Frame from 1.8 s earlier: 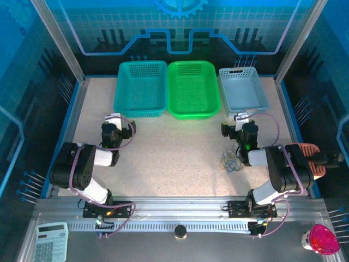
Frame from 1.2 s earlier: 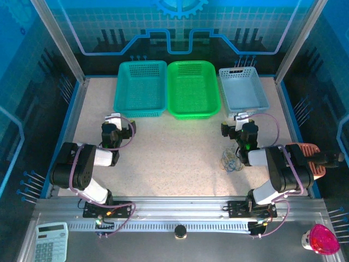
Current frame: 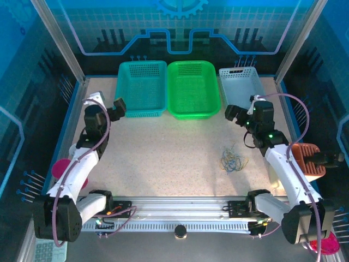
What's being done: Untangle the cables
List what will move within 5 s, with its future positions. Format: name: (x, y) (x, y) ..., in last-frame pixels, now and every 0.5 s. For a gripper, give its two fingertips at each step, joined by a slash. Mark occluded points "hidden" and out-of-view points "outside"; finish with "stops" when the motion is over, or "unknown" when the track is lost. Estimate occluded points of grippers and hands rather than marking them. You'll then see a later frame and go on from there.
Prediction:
yellow cable: (231, 162) (231, 162) (231, 162) (226, 160) (210, 150) (202, 143) (203, 141) (203, 141) (203, 141) (202, 138) (199, 133)
white cable: (231, 159) (231, 159) (231, 159) (227, 159) (211, 150) (202, 145) (204, 143) (204, 143) (204, 143) (204, 145) (205, 147)
yellow cable: (234, 164) (234, 164) (234, 164) (228, 163) (211, 154) (202, 148) (204, 148) (204, 148) (204, 148) (205, 150) (205, 152)
blue cable: (232, 162) (232, 162) (232, 162) (228, 162) (213, 153) (204, 145) stops
white cable: (231, 161) (231, 161) (231, 161) (226, 161) (211, 152) (202, 146) (204, 145) (204, 145) (204, 145) (204, 146) (204, 149)
robot's left gripper: (99, 106)/(118, 100) (127, 113)/(145, 109) (144, 118)/(161, 116) (148, 114)/(165, 113) (146, 112)/(163, 111) (142, 115)/(160, 113) (142, 117)/(159, 115) (147, 121)/(163, 119) (148, 122)/(165, 120) (149, 123)/(165, 121) (163, 126)/(178, 130)
robot's right gripper: (230, 108)/(248, 114) (228, 141)/(248, 148) (235, 148)/(253, 160) (230, 151)/(244, 166) (202, 142)/(216, 155) (182, 135)/(197, 146) (212, 123)/(226, 130) (210, 123)/(219, 126) (210, 123)/(214, 125) (206, 120)/(207, 120) (194, 109)/(195, 109)

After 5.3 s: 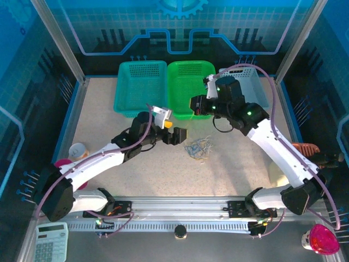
yellow cable: (190, 124) (183, 107) (185, 98) (189, 91) (189, 93) (187, 100) (185, 106) stops
robot's left gripper: (173, 124)/(187, 131) (176, 119)/(190, 126) (167, 125)/(182, 131) (161, 123)/(177, 129) (161, 123)/(177, 129) (161, 124)/(177, 129) (161, 125)/(177, 128) (159, 128)/(175, 130) stops
robot's right gripper: (190, 102)/(191, 103) (192, 90)/(192, 90) (204, 64)/(204, 64) (200, 63)/(200, 63) (195, 73)/(195, 73) (189, 77)/(198, 78) (199, 89)/(209, 91) (202, 127)/(214, 126) (200, 134)/(213, 130) (201, 134)/(211, 129) (204, 131)/(205, 130)

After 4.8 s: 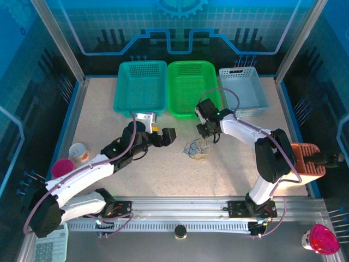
white cable: (202, 146) (203, 144) (197, 141) (191, 138) (186, 132) (187, 117) (197, 107) (202, 84) (217, 77) (226, 78) (226, 77)
yellow cable: (200, 153) (199, 152) (196, 150) (190, 149) (186, 148) (186, 146) (189, 147) stops
blue cable: (194, 148) (194, 148) (191, 145) (187, 145) (183, 145) (181, 144) (178, 144) stops
white cable: (200, 149) (200, 148) (195, 145) (189, 146) (184, 146) (182, 145) (181, 147) (181, 152) (181, 154) stops
robot's left gripper: (159, 128)/(175, 130) (158, 130)/(174, 132) (167, 133)/(180, 136) (176, 131)/(187, 135) (185, 132)/(192, 134) (181, 140)/(187, 142) (180, 141)/(186, 144) (178, 145)/(184, 147) (175, 141)/(186, 144) (172, 127)/(186, 131) (160, 117)/(176, 119)
robot's right gripper: (204, 132)/(207, 130) (202, 123)/(202, 123) (193, 119)/(193, 119) (187, 113)/(187, 113) (180, 112)/(180, 112) (191, 83)/(192, 83) (211, 66)/(211, 67) (239, 26)/(239, 26) (244, 27)/(244, 27) (253, 29)/(253, 30) (250, 34)/(251, 34)

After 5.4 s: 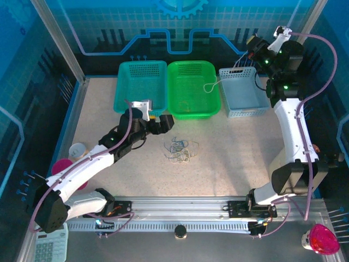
teal plastic basket: (141, 88) (141, 88) (141, 88) (141, 88) (141, 88) (141, 88) (141, 88) (141, 88) (138, 88) (133, 88) (128, 88)
green plastic basket: (193, 90) (193, 90) (193, 90) (193, 90) (193, 90) (193, 90) (193, 90) (193, 90) (190, 90) (184, 90) (179, 91)
light blue plastic basket: (243, 92) (243, 92) (243, 92) (243, 92) (243, 92) (243, 92) (243, 92) (243, 92) (238, 94) (231, 96) (225, 97)
yellow cable: (185, 106) (185, 106) (185, 106) (185, 106) (185, 106) (185, 106) (185, 106) (185, 106) (181, 106) (175, 106) (168, 106)
white cable: (226, 76) (228, 85) (231, 92) (233, 85) (231, 84) (228, 88) (221, 92) (229, 98) (226, 101) (220, 102) (217, 103)
robot's right gripper: (251, 39)/(251, 39) (253, 44)/(253, 45) (238, 66)/(238, 66) (250, 44)/(250, 44) (240, 45)/(241, 45) (233, 60)/(234, 60) (248, 69)/(248, 69) (233, 99)/(234, 99) (223, 103)/(224, 104) (207, 105)/(208, 105) (217, 98)/(217, 99)

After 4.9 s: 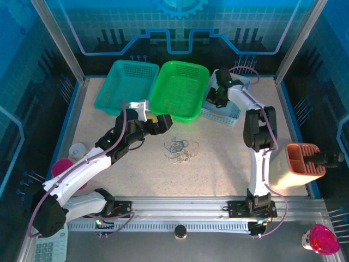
yellow cable: (190, 148) (190, 148) (190, 148) (190, 148) (190, 148) (190, 148) (190, 146) (191, 142) (194, 136) stops
blue cable: (177, 146) (177, 146) (177, 146) (177, 146) (177, 146) (177, 146) (177, 146) (179, 145) (187, 142) stops
robot's left gripper: (156, 118)/(171, 117) (156, 118)/(171, 117) (156, 119)/(171, 117) (152, 131)/(168, 128) (152, 135)/(167, 131) (152, 135)/(167, 132) (152, 135)/(167, 132) (154, 133)/(168, 129) (158, 135)/(171, 129) (173, 133)/(182, 128) (184, 135)/(190, 132)
robot's right gripper: (211, 102)/(211, 102) (224, 85)/(233, 89) (216, 88)/(227, 91) (195, 134)/(206, 134) (200, 150)/(206, 150) (198, 150)/(203, 150) (198, 149)/(200, 149) (202, 140)/(202, 140) (203, 132)/(203, 132) (199, 132)/(199, 132) (198, 131)/(198, 131)

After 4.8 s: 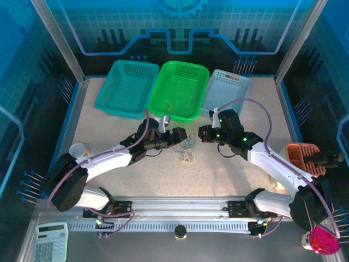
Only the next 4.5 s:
yellow cable: (193, 135) (193, 135) (192, 135) (193, 128) (195, 124) (196, 111) (190, 91) (180, 95) (178, 100) (178, 101)
robot's left gripper: (181, 138)/(188, 134) (187, 133)/(191, 131) (190, 130)/(190, 130) (193, 117)/(194, 117) (195, 116)/(195, 116) (197, 104)/(197, 104) (191, 83)/(191, 83) (178, 83)/(179, 83) (170, 92)/(185, 90) (163, 92)/(179, 89)
robot's right gripper: (198, 131)/(199, 131) (198, 131)/(198, 131) (197, 131)/(200, 131) (203, 136)/(211, 136) (194, 134)/(203, 133) (190, 133)/(194, 132) (190, 138)/(198, 138) (198, 138)/(209, 138) (203, 139)/(215, 139) (201, 146)/(211, 146)

